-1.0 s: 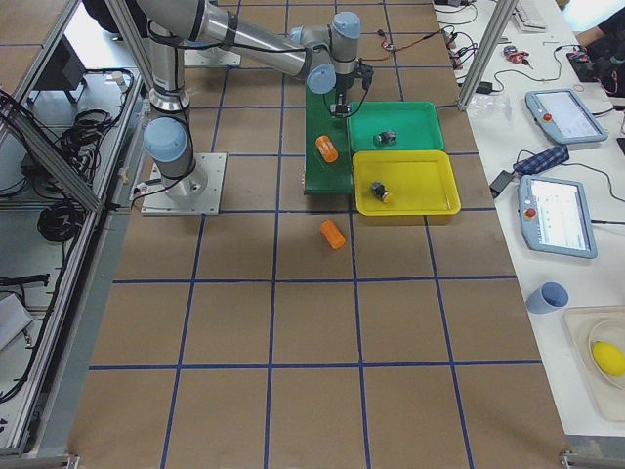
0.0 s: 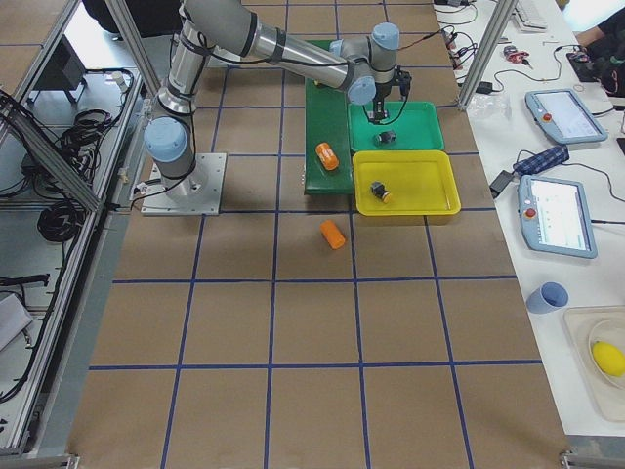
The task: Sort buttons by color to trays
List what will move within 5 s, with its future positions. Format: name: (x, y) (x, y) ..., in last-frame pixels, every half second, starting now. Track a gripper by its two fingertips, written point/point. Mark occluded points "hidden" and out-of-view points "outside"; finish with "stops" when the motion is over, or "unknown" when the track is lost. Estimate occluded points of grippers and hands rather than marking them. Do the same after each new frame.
orange cylinder with white print: (327, 156) (327, 160) (327, 164) (328, 169) (328, 173) (328, 179) (328, 184) (344, 218) (348, 224) stops
yellow push button: (323, 80) (324, 83) (324, 85) (325, 89) (325, 92) (325, 96) (325, 99) (325, 104) (326, 107) (326, 110) (350, 130)
robot's right gripper: (377, 115)/(377, 125) (372, 101)/(372, 119) (335, 97)/(333, 115) (327, 103)/(323, 121) (329, 102)/(325, 120) (331, 103)/(328, 120) (337, 97)/(334, 116) (335, 92)/(334, 111) (330, 98)/(330, 115) (329, 108)/(330, 115) (356, 112)/(358, 119)

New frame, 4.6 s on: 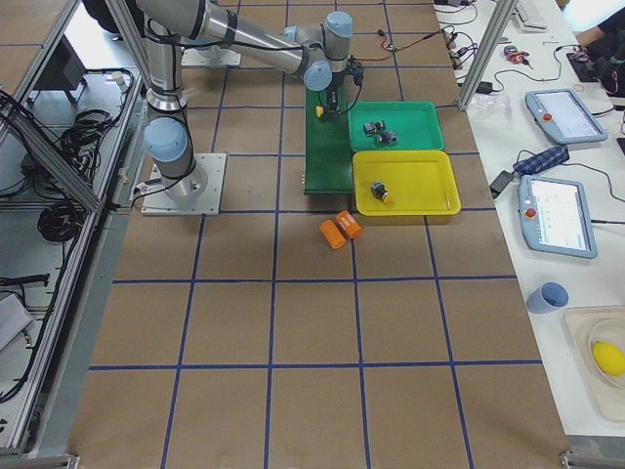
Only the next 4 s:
yellow push button: (326, 110) (354, 133) (381, 155) (395, 166) stops
robot's right gripper: (330, 107)/(331, 115) (361, 115)/(362, 122) (392, 147)/(394, 155) (394, 145)/(398, 163) (366, 115)/(368, 135) (326, 80)/(324, 101) (316, 77)/(312, 97) (305, 72)/(303, 92) (308, 71)/(305, 90)

